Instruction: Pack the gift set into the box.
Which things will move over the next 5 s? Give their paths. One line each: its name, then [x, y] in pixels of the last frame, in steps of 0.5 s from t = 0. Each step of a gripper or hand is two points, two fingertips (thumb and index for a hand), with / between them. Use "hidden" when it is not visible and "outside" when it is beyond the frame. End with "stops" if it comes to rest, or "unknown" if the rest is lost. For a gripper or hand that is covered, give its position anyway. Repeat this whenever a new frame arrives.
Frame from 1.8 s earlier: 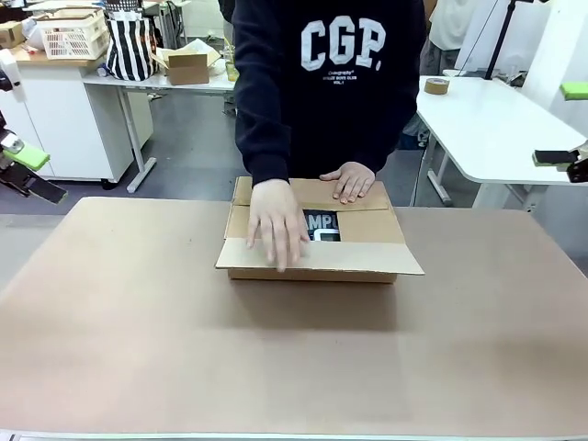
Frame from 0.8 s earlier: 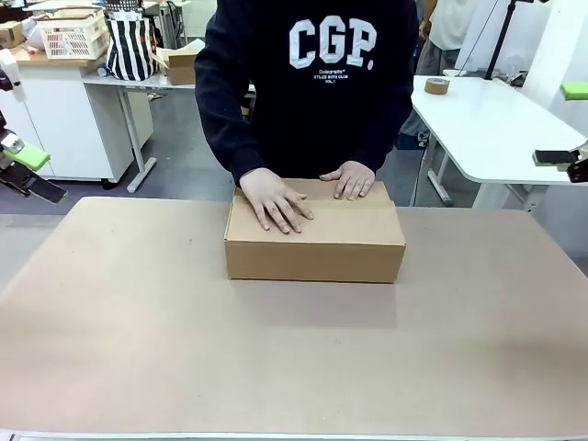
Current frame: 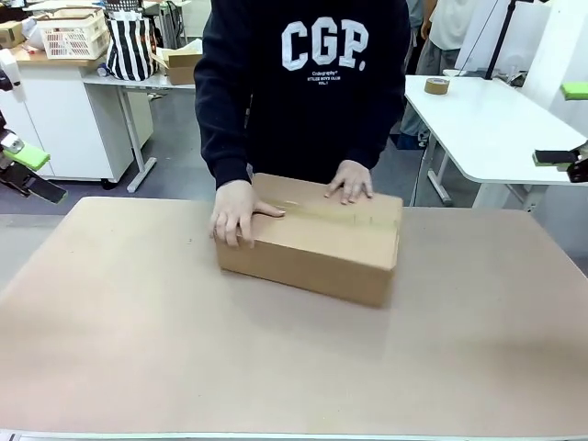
brown cardboard box: [309, 239] [309, 251] [300, 249] [294, 246] stops
hand on the left: [283, 213]/[250, 245] [273, 208]/[228, 229] [275, 194]/[232, 205] [277, 187]/[235, 194] [277, 187]/[235, 195] [277, 187]/[235, 196] [273, 187]/[235, 196] [270, 185]/[234, 196] stops
robot's left gripper: [43, 166]/[61, 197] [43, 166]/[61, 197] [43, 166]/[61, 197] [43, 166]/[61, 197] [43, 166]/[61, 197] [43, 166]/[61, 197] [79, 182]/[96, 196] [184, 197]/[182, 176] [186, 197]/[183, 175] [235, 186]/[227, 158] [252, 223]/[253, 194]
robot's right gripper: [535, 157]/[562, 92] [535, 157]/[562, 92] [535, 157]/[562, 92] [535, 157]/[562, 92] [535, 157]/[562, 92] [535, 157]/[562, 92] [480, 159]/[493, 108] [402, 169]/[397, 171] [399, 168]/[393, 176] [340, 152]/[333, 178] [327, 199]/[330, 222]

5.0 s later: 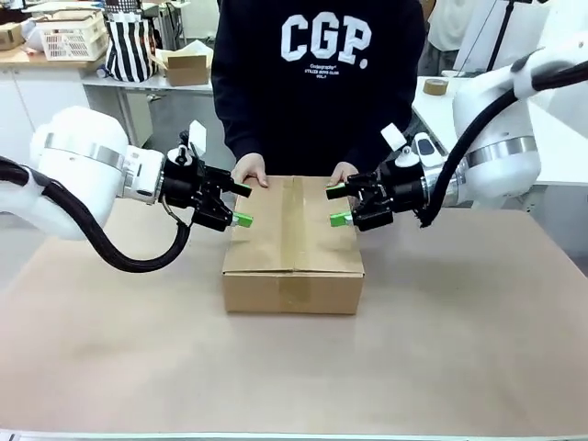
roll of brown packing tape: [436, 86] [436, 86] [436, 86] [436, 86] [436, 86] [436, 86] [436, 86] [436, 86] [422, 87] [387, 90] [352, 93]
hand on the left: [266, 186]/[235, 196] [268, 186]/[236, 196] [267, 186]/[235, 195] [267, 186]/[235, 195] [267, 186]/[235, 195] [274, 181]/[246, 189] [283, 175]/[263, 181] outside outside outside outside
hand on the right: [329, 186]/[349, 204] [330, 186]/[351, 204] [329, 186]/[350, 204] [329, 186]/[350, 204] [329, 186]/[350, 204] [340, 180]/[350, 195] [362, 160]/[360, 172] [404, 101]/[404, 111] [417, 69]/[418, 77] [387, 75]/[386, 85] [356, 82]/[354, 93]
robot's left gripper: [252, 223]/[253, 194] [253, 238]/[256, 211] [256, 238]/[259, 212] stops
robot's right gripper: [327, 199]/[330, 222] [323, 212]/[322, 236] stops

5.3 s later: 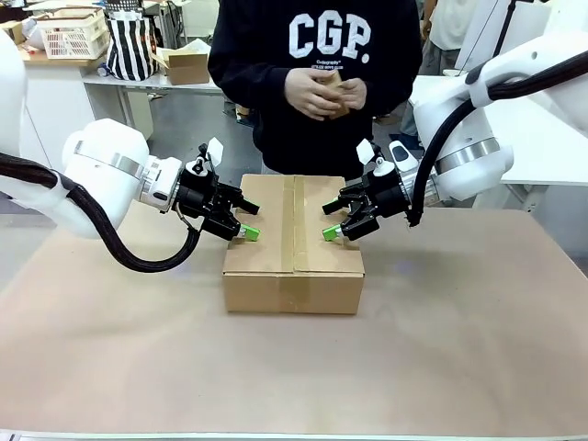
roll of brown packing tape: [331, 95] [307, 110] [303, 132] [299, 154] [293, 164] [295, 177] [297, 180] [297, 173] [295, 160] [294, 153] [294, 150]
hand on the left: [334, 73]/[342, 96] [318, 101]/[317, 115] [313, 136]/[309, 145] [307, 181]/[303, 191] [297, 243]/[290, 252] [301, 285]/[293, 295] [301, 297]/[282, 329] [314, 216]/[302, 250] [313, 189]/[305, 223] [311, 196]/[305, 226] [309, 200]/[305, 228]
hand on the right: [338, 85]/[334, 97] [318, 96]/[315, 107] [311, 112]/[311, 126] [295, 136]/[308, 149] [290, 146]/[303, 158] [296, 160]/[307, 170] [298, 162]/[308, 172] [300, 154]/[309, 164] [291, 143]/[306, 155] [289, 135]/[305, 147] [289, 133]/[305, 144]

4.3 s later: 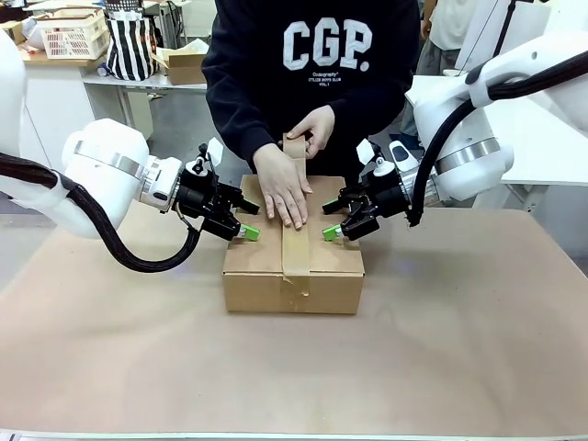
roll of brown packing tape: [294, 154] [295, 151] [294, 148] [293, 151] [292, 161] [292, 173] [292, 185] hidden hidden hidden hidden
hand on the left: [311, 192]/[305, 223] [311, 202]/[305, 231] [308, 198]/[304, 224] [306, 194]/[303, 218] [305, 192]/[303, 211] [304, 185]/[304, 198] [302, 181]/[304, 190] [301, 181]/[304, 190] [301, 181]/[305, 190] [299, 179]/[303, 188] [296, 175]/[305, 181]
hand on the right: [288, 136]/[305, 148] [289, 134]/[306, 146] [289, 131]/[305, 141] [289, 135]/[304, 144] [290, 150]/[303, 157] [292, 162]/[305, 168] [294, 172]/[307, 180] [292, 172]/[307, 182] stops

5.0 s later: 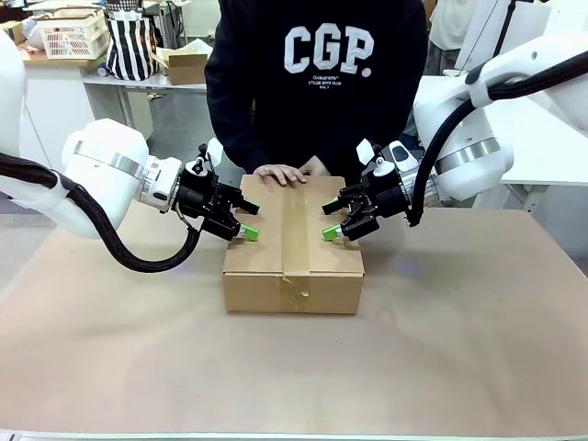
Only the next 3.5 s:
hand on the left: [296, 175]/[305, 181] [281, 174]/[269, 181] outside outside outside outside [238, 205]/[232, 218] [237, 205]/[231, 218]
hand on the right: [296, 175]/[308, 186] [322, 174]/[342, 183] outside outside outside outside [371, 208]/[379, 221] [370, 207]/[378, 220]
robot's left gripper: [258, 236]/[260, 211] [258, 236]/[260, 211] [258, 236]/[260, 211] [258, 236]/[260, 211] [259, 221]/[262, 200] [231, 161]/[236, 175] [163, 163]/[161, 205] [102, 121]/[112, 170]
robot's right gripper: [322, 213]/[323, 235] [322, 213]/[323, 235] [322, 213]/[323, 235] [322, 213]/[323, 235] [322, 212]/[322, 230] [355, 218]/[362, 216] [481, 195]/[510, 169] [532, 197]/[568, 167]

